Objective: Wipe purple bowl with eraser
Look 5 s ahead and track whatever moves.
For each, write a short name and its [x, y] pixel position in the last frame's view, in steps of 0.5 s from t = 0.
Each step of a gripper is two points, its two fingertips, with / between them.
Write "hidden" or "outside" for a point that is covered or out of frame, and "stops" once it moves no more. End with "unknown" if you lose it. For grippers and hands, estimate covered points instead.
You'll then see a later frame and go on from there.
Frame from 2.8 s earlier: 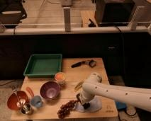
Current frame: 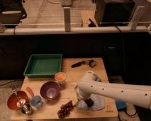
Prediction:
black eraser: [87, 100] [87, 100] [87, 100] [87, 100] [87, 100] [87, 100] [87, 98] [82, 97] [82, 96] [83, 95] [83, 95]
robot's right gripper: [87, 97]/[72, 105] [89, 95]/[74, 102] [92, 95]/[77, 101] [92, 95]/[77, 101] [89, 96]/[80, 100] [90, 96]/[80, 100] [90, 94]/[80, 98] [86, 91]/[76, 96] [75, 90]/[65, 98] [75, 88]/[62, 100] [79, 89]/[66, 100]

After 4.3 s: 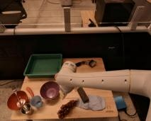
black eraser: [83, 95] [83, 95] [83, 95] [83, 95] [83, 95] [83, 95] [83, 95] [82, 94] [76, 93] [67, 94] [61, 95]
robot's right gripper: [73, 88]/[61, 100] [78, 89]/[64, 100] [81, 90]/[67, 100] [82, 89]/[68, 98] [83, 87]/[70, 95] [87, 88]/[74, 95] [87, 92]/[76, 96] [82, 93]/[79, 94] [74, 91]/[74, 91] [64, 92]/[63, 93] [57, 95]/[56, 96]

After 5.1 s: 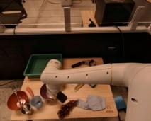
black eraser: [60, 95] [56, 94] [53, 93] [50, 91] [51, 89] [52, 88] [52, 89] [53, 92] [54, 86] [52, 88] [48, 90]
robot's right gripper: [57, 96]/[56, 96] [53, 96]/[52, 96] [50, 94]/[49, 95] [48, 93]/[47, 93] [49, 90]/[48, 90] [49, 88]/[49, 88] [49, 91]/[48, 92] [50, 93]/[49, 94] [51, 87]/[50, 88] [48, 86]/[47, 87] [45, 91]/[44, 92]

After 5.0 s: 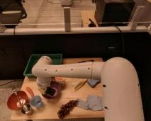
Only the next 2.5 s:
black eraser: [48, 90] [54, 91] [51, 90] [48, 90] [48, 93] [56, 93]
robot's right gripper: [45, 91]/[44, 92] [50, 92]/[50, 93] [53, 86]/[52, 87] [44, 91]/[43, 91] [44, 94]/[43, 95] [54, 93]/[53, 94]

